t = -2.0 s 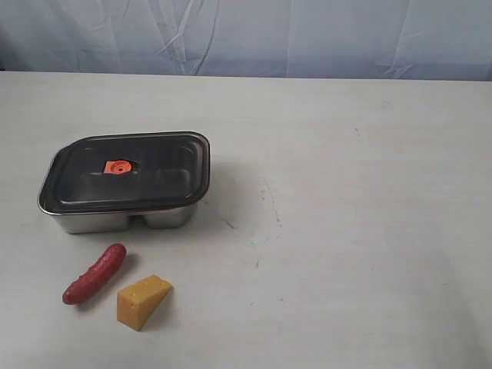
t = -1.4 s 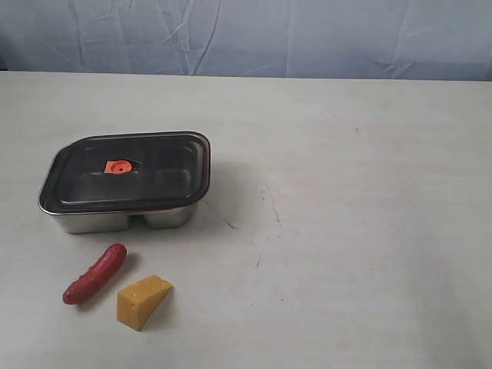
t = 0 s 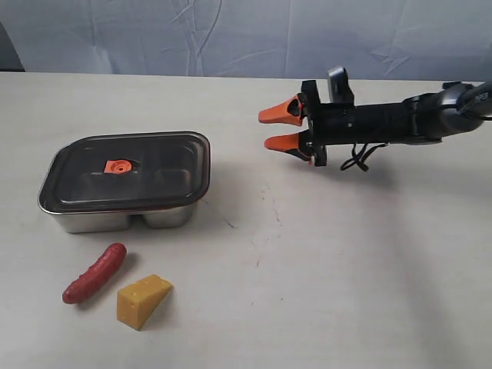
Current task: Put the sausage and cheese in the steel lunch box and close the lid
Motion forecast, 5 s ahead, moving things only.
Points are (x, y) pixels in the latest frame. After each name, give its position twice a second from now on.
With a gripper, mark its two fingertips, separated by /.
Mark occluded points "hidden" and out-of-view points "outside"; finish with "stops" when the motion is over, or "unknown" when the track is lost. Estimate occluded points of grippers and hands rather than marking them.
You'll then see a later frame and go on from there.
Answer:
translucent lid with orange seal and valve: (127, 172) (127, 172) (127, 172) (127, 172) (127, 172) (127, 172) (127, 169) (129, 163) (137, 132) (182, 85) (255, 70)
robot's right gripper: (258, 116)/(265, 143) (214, 126)/(224, 152) (197, 146)/(209, 170) (194, 149)/(205, 172) (194, 151)/(205, 173) (195, 154)/(207, 175) (197, 157)/(202, 167) (195, 135)/(199, 142) (193, 118)/(197, 126) (233, 56)/(236, 63) (309, 30)/(316, 30)

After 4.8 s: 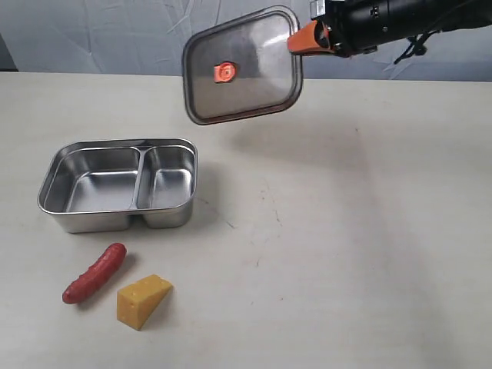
translucent lid with orange seal and valve: (242, 66) (274, 75) (306, 84) (289, 140) (272, 197) stops
robot's left gripper: outside outside outside outside outside outside outside outside outside (51, 238)/(88, 247) (69, 254)/(106, 261)
robot's right gripper: (284, 46)/(290, 49) (335, 28)/(342, 25) (323, 60)/(328, 52) (299, 118)/(301, 108) (262, 222)/(262, 222) (253, 218)/(258, 208) (276, 128)/(276, 128) (280, 126)/(280, 126) (285, 135)/(285, 135) (288, 143)/(289, 143) (290, 142)/(291, 142)

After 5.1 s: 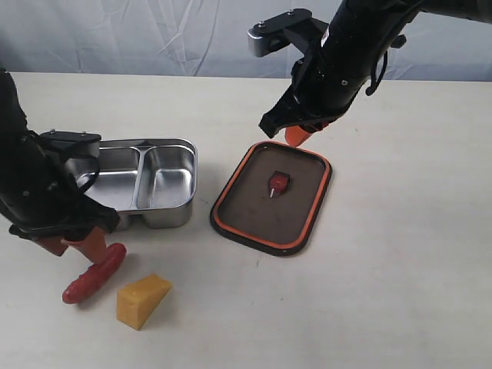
red sausage: (95, 274) (96, 276) (94, 281) (87, 268) (77, 178) (81, 157) (93, 178) (114, 191) stops
robot's left gripper: (72, 255)/(108, 263) (103, 269)/(136, 282) (93, 292)/(116, 301) (87, 278)/(110, 287) (73, 185)/(97, 197) (77, 160)/(99, 170) (87, 179)/(112, 190) (76, 163)/(116, 176) (105, 253)/(143, 268) (129, 264)/(163, 289) (125, 284)/(161, 310)
robot's right gripper: (290, 142)/(291, 142) (291, 143)/(291, 142) (291, 143)/(291, 142) (291, 143)/(291, 143) (291, 143)/(291, 143) (290, 143)/(290, 143) (289, 143)/(289, 143) (301, 138)/(301, 138) (350, 112)/(350, 112) stops

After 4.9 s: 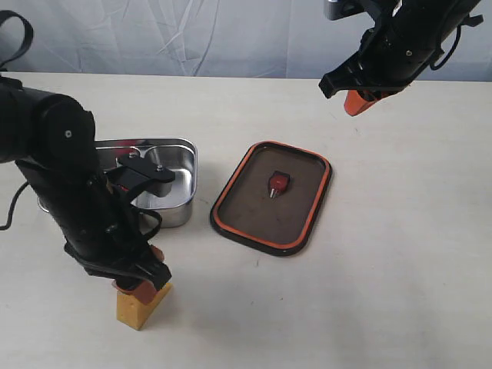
yellow cheese wedge: (142, 301) (141, 301) (141, 291) (149, 236) (157, 181) (165, 172) (171, 190) stops
robot's left gripper: (123, 276)/(159, 303) (126, 300)/(162, 323) (130, 315)/(154, 331) (123, 185)/(149, 202) (144, 153)/(167, 167) (153, 170)/(177, 183) (148, 168)/(175, 184) (120, 111)/(121, 111) (86, 125)/(87, 126) (72, 141)/(73, 142) (65, 135)/(66, 135)
robot's right gripper: (349, 111)/(350, 111) (350, 111)/(350, 111) (350, 111)/(350, 111) (350, 112)/(350, 112) (346, 114)/(346, 113) (347, 117)/(347, 117) (350, 124)/(350, 123) (327, 175)/(367, 175) (316, 189)/(355, 189) (319, 146)/(355, 141) (315, 163)/(350, 157)

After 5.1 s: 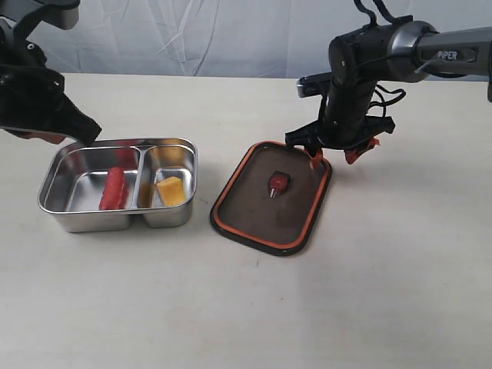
translucent lid with orange seal and valve: (272, 197) (282, 201) (291, 205) (291, 188) (273, 138) (260, 118) (235, 93) (215, 103) (195, 111) (187, 106) (184, 115)
robot's left gripper: (65, 135)/(66, 135) (65, 135)/(66, 135) (68, 127)/(68, 128) (75, 115)/(76, 115) (65, 81)/(66, 81) (86, 109)/(117, 90) (122, 98)/(144, 76) (153, 106)/(174, 86) (155, 111)/(179, 93) (156, 108)/(164, 104) (151, 132)/(159, 130)
robot's right gripper: (315, 167)/(349, 162) (318, 174)/(337, 171) (329, 172)/(333, 171) (330, 151)/(333, 150) (324, 115)/(328, 116) (310, 104)/(313, 105) (288, 92)/(290, 94) (267, 97)/(270, 98) (251, 101)/(254, 103) (241, 90)/(244, 92) (235, 91)/(248, 97)

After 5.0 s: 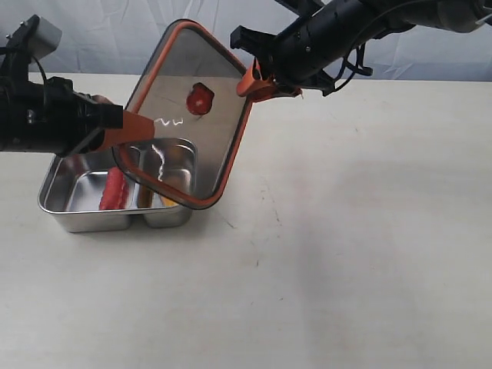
translucent lid with orange seal and valve: (184, 115) (191, 117) (177, 90) (165, 65) (164, 54) (165, 49) (180, 45) (206, 32) (211, 27) (219, 38) (216, 45)
robot's left gripper: (151, 132)/(159, 130) (152, 130)/(160, 129) (143, 102)/(152, 104) (112, 64)/(119, 75) (110, 46)/(118, 59) (118, 43)/(125, 57) (142, 41)/(147, 57) (168, 36)/(173, 52) (161, 30)/(179, 67) (133, 9)/(172, 67) (2, 1)/(18, 11)
robot's right gripper: (235, 91)/(248, 97) (234, 79)/(264, 95) (278, 57)/(307, 75) outside/(273, 35) outside/(249, 4) outside/(241, 23) outside/(246, 32) (232, 8)/(238, 30) (234, 3)/(237, 15) (248, 7)/(253, 17) (252, 8)/(258, 16)

